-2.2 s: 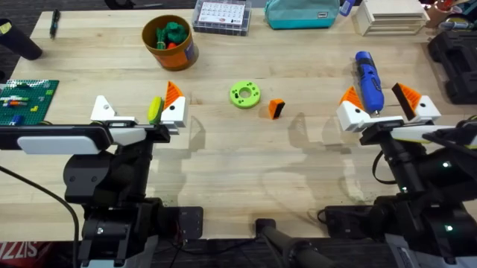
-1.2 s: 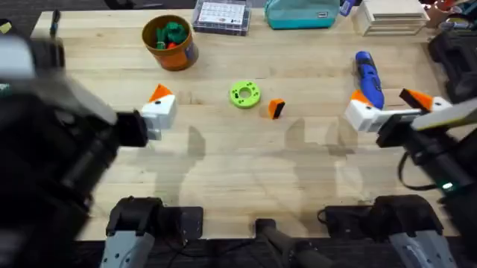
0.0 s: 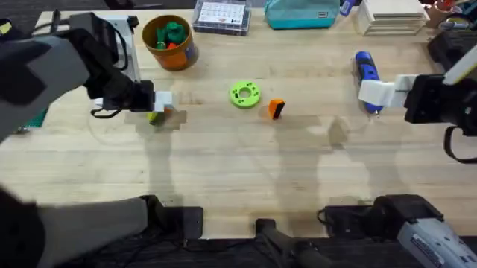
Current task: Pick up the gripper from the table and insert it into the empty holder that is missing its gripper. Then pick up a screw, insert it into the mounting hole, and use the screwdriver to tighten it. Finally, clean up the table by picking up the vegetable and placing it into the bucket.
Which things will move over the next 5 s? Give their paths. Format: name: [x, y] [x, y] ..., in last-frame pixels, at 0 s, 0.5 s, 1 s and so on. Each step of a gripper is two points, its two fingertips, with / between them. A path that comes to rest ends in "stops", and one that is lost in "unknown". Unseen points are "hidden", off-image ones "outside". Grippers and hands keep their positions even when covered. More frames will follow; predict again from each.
left gripper: [125, 111]/[167, 110] [144, 114]/[159, 113] [127, 107]/[177, 105] [125, 77]/[192, 78] [134, 93]/[199, 99] [138, 93]/[204, 99] [151, 94]/[216, 108] [162, 95]/[224, 118] [174, 96]/[232, 128] [178, 96]/[236, 133] [178, 96]/[236, 133]
right gripper: [363, 98]/[408, 98] [363, 98]/[408, 98] [363, 98]/[408, 98] [363, 98]/[408, 98] [363, 98]/[408, 98] [363, 98]/[408, 98] [364, 99]/[408, 99] [366, 103]/[409, 103] [367, 107]/[410, 107] [346, 105]/[388, 105] [299, 103]/[337, 100]

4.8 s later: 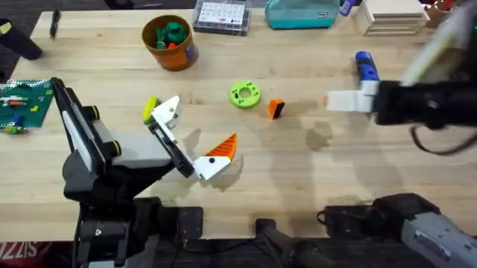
orange gripper finger with black pad: [277, 109] [277, 109] [277, 109] [277, 109] [277, 109] [277, 109] [284, 102] [271, 89] [230, 101] [213, 120] [205, 116]
left gripper: [178, 96]/[236, 133] [178, 96]/[236, 133] [178, 96]/[236, 133] [178, 96]/[236, 133] [178, 96]/[236, 133] [178, 96]/[236, 133] [179, 96]/[237, 134] [183, 99]/[239, 139] [190, 103]/[242, 149] stops
right gripper: [324, 101]/[365, 102] [262, 106]/[295, 96] [259, 121]/[291, 105] [266, 118]/[284, 107] [270, 115]/[281, 109] [272, 113]/[280, 109] [281, 102]/[289, 101] [271, 87]/[278, 92] [236, 98]/[241, 104] [222, 115]/[226, 121] [213, 110]/[217, 117]

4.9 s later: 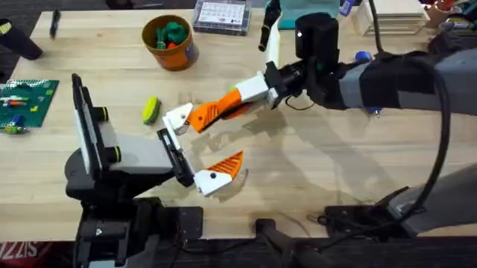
orange gripper finger with black pad: [205, 116] [203, 115] [192, 118] [189, 115] [192, 117] [198, 118] [197, 118] [192, 114] stops
left gripper: [192, 103]/[243, 150] [190, 103]/[242, 149] [207, 111]/[241, 146] [209, 106]/[238, 140] [215, 109]/[241, 145] [221, 114]/[243, 151] [220, 113]/[242, 150] [215, 108]/[240, 142] [213, 106]/[238, 139] stops
right gripper: [213, 110]/[218, 117] [210, 109]/[215, 116] [196, 112]/[201, 119] [191, 111]/[196, 118] [196, 105]/[203, 116] [224, 79]/[236, 101] [247, 108]/[271, 122] [240, 112]/[266, 107] [235, 111]/[260, 99] [232, 108]/[253, 97] [230, 105]/[246, 95]

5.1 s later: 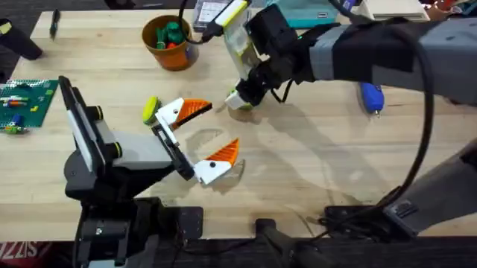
right gripper: [230, 106]/[245, 96] [232, 104]/[240, 98] [233, 102]/[239, 98] [231, 102]/[241, 96] [229, 100]/[241, 93] [227, 106]/[241, 97] [227, 106]/[240, 98] [229, 104]/[237, 98] [229, 92]/[233, 89] [225, 66]/[228, 63] [207, 58]/[210, 54]

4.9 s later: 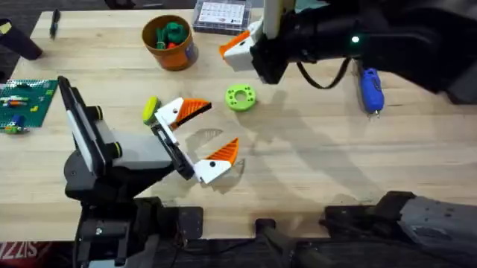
orange gripper finger with black pad: [189, 112] [189, 112] [189, 112] [189, 112] [189, 112] [189, 112] [189, 112] hidden [198, 123] [203, 127] [203, 127]
left gripper: [211, 105]/[238, 137] [211, 105]/[238, 137] [211, 105]/[238, 137] [211, 105]/[238, 137] [211, 105]/[238, 137] [211, 105]/[238, 137] [211, 105]/[238, 137] [212, 106]/[236, 135] [220, 116]/[228, 125] [224, 118]/[224, 119] [224, 118]/[224, 119]
right gripper: [220, 51]/[223, 48] [176, 77]/[179, 72] [156, 105]/[159, 101] [160, 108]/[163, 104] [163, 110]/[166, 105] [163, 110]/[166, 106] [171, 114]/[175, 110] [166, 122]/[183, 106] [165, 122]/[196, 97] [243, 89]/[277, 74] [324, 82]/[364, 81]

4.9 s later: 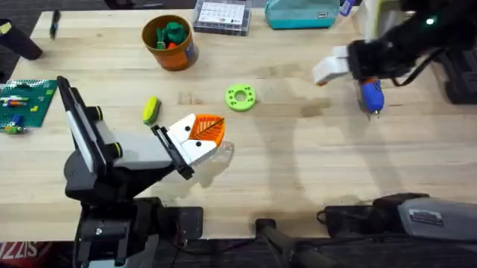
blue electric screwdriver: [370, 83] [370, 83] [370, 83] [370, 82] [373, 82] [383, 77] [377, 60] [296, 55] [217, 54] [195, 52] [180, 54]
right gripper: [319, 83]/[360, 82] [354, 77]/[393, 77] [347, 78]/[384, 78] [350, 77]/[381, 77] [361, 73]/[383, 75] [370, 65]/[392, 67] [364, 39]/[382, 34] [283, 22]/[304, 8] [193, 27]/[220, 3] [167, 26]/[196, 1] [151, 30]/[181, 1]

